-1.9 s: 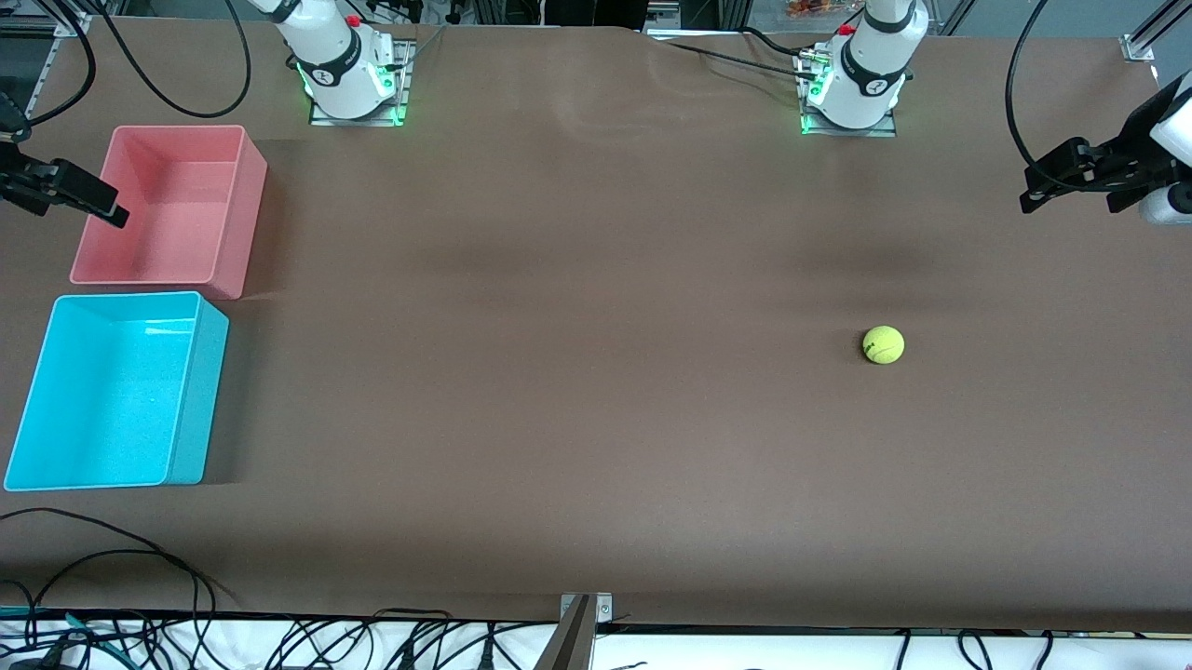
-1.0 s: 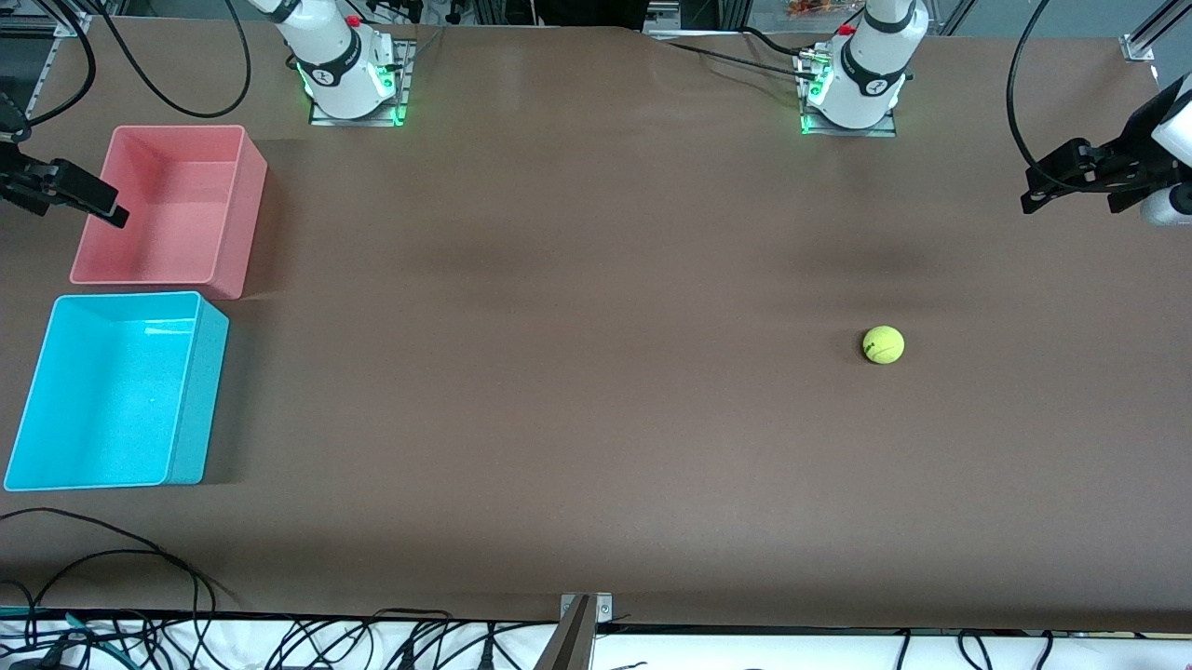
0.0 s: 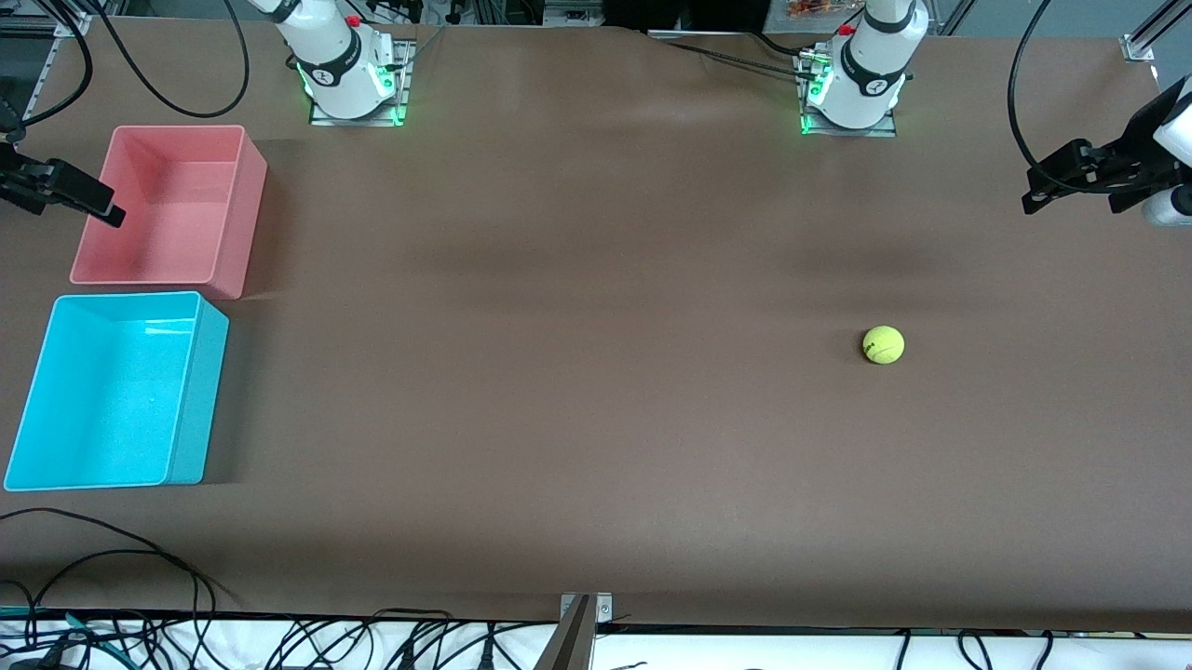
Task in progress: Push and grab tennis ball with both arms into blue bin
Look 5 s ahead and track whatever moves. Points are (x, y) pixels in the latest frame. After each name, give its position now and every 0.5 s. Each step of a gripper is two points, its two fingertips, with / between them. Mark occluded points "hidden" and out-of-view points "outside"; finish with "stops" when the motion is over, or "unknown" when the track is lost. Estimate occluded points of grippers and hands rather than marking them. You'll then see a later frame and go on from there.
robot's left gripper: (1028, 205)/(1109, 204) (1028, 205)/(1109, 204) (1028, 205)/(1109, 204) (1029, 205)/(1109, 204) (1029, 205)/(1109, 204) (1029, 205)/(1110, 204) (1030, 205)/(1110, 204) (1030, 205)/(1110, 204) (1033, 206)/(1113, 204) (1034, 215)/(1110, 211) (989, 248)/(1056, 244)

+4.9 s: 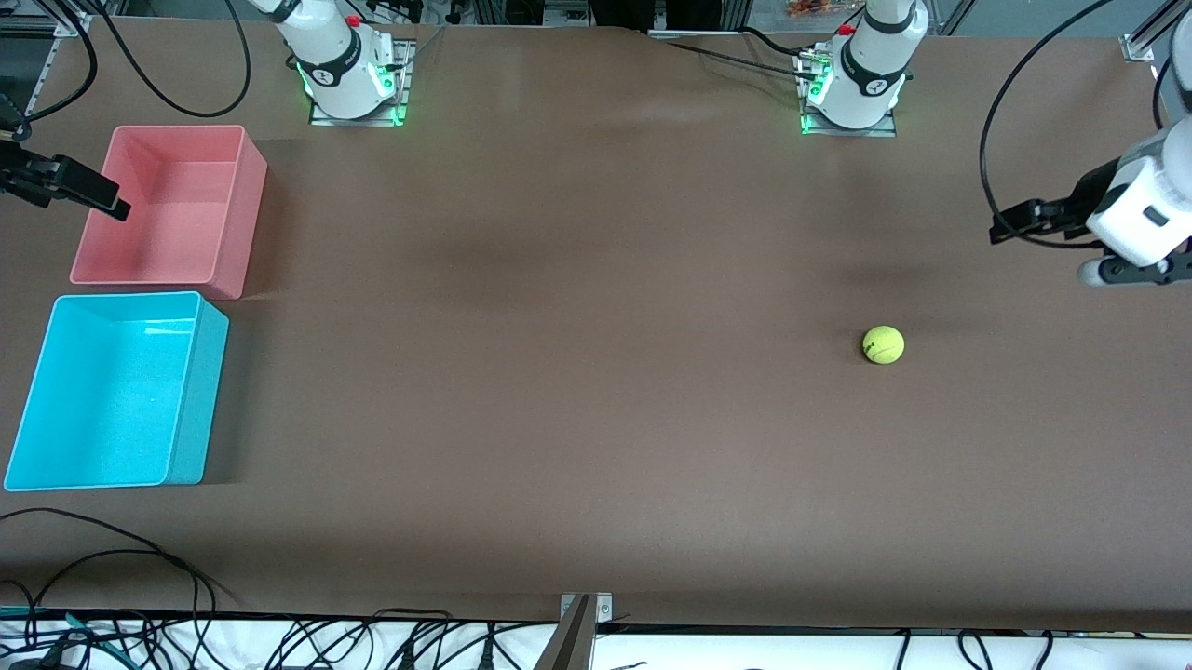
yellow tennis ball: (883, 344) (883, 344) (883, 344) (883, 344) (883, 344) (883, 344) (883, 344) (865, 343) (770, 334) (675, 325) (521, 314)
robot's left gripper: (996, 234)/(1064, 230) (958, 291)/(1019, 290) (921, 312)/(969, 312) (923, 314)/(929, 316) (929, 322)/(929, 322) (932, 340)/(932, 341) (928, 362)/(929, 363) (915, 357)/(915, 358) (884, 353)/(884, 354) (763, 350)/(766, 356) (773, 350)/(783, 364)

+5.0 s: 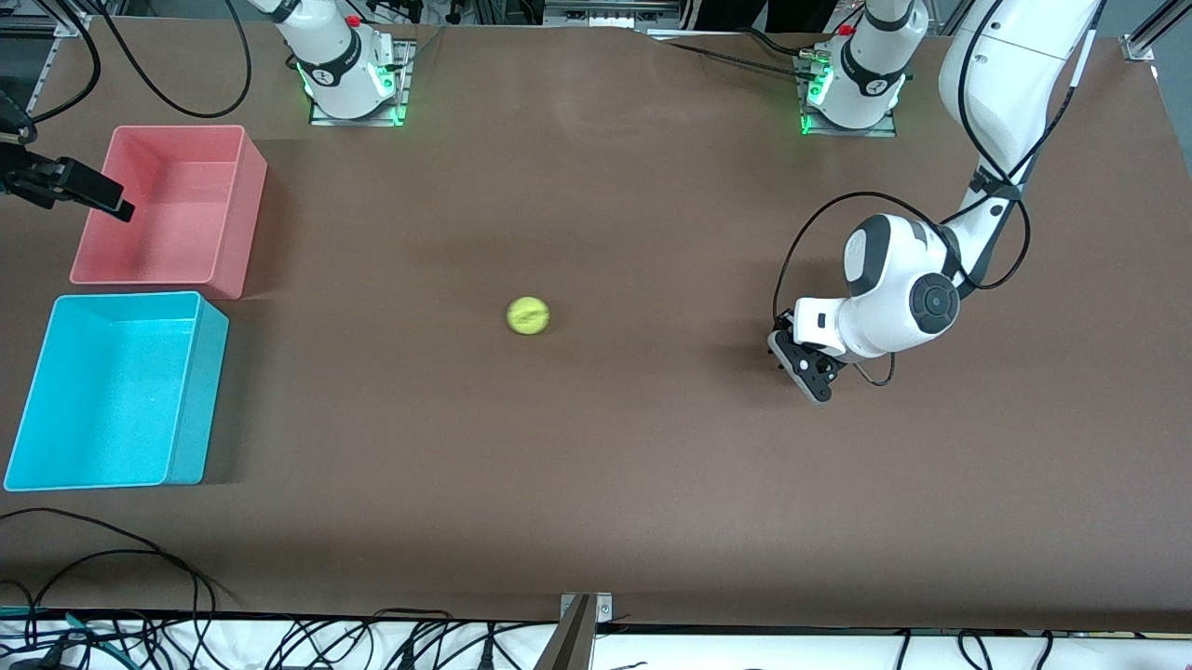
yellow tennis ball: (527, 314) (381, 314) (337, 312) (298, 309) (265, 307) (265, 308) (265, 309) hidden hidden hidden (121, 324)
robot's left gripper: (773, 351)/(782, 364) (783, 344)/(803, 370) (831, 331)/(868, 369) (951, 334)/(1005, 370) (1025, 290)/(1092, 327) (1026, 209)/(1110, 235) (998, 184)/(1081, 200) (995, 184)/(1077, 200) stops
robot's right gripper: (56, 203)/(127, 214) (101, 226)/(166, 236) (112, 230)/(176, 241) (146, 277)/(206, 288) (207, 318)/(261, 327) (233, 305)/(286, 310) (236, 305)/(289, 310) (237, 306)/(290, 310) (246, 311)/(283, 316) (203, 324)/(244, 331) (108, 319)/(149, 322)

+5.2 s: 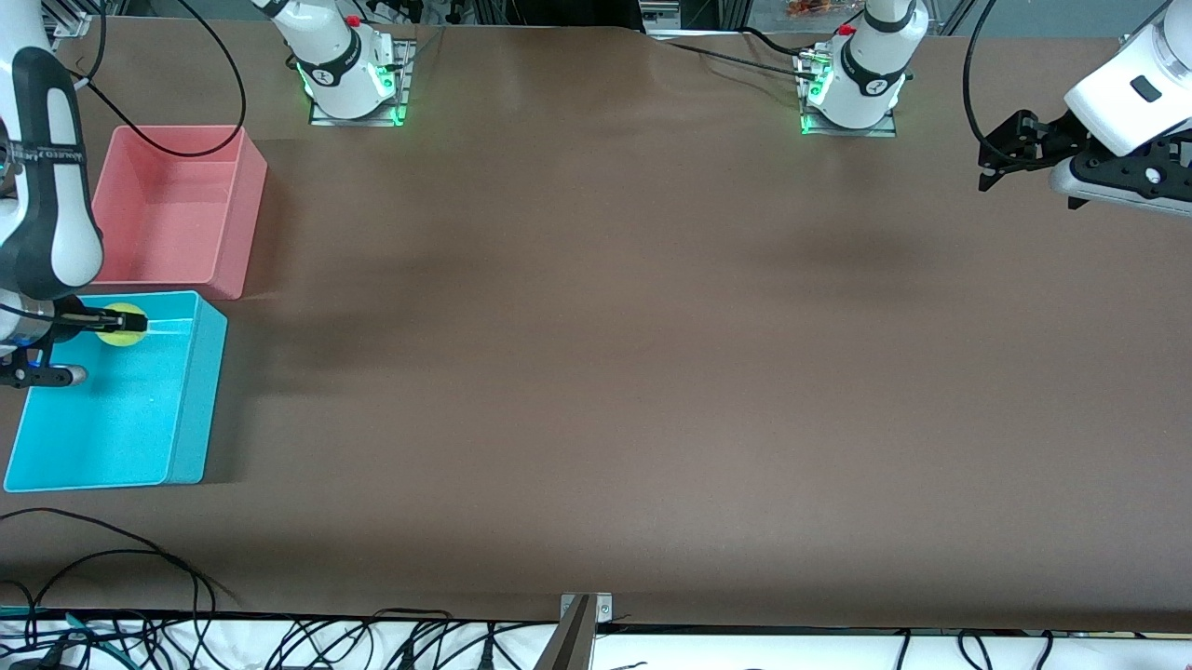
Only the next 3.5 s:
yellow tennis ball: (121, 324) (153, 334) (178, 344) stops
robot's right gripper: (104, 323)/(144, 325) (152, 338)/(189, 340) (129, 338)/(181, 341) (39, 307)/(102, 312) outside/(48, 283) (33, 244)/(110, 251) (32, 226)/(107, 235) (33, 220)/(108, 228)

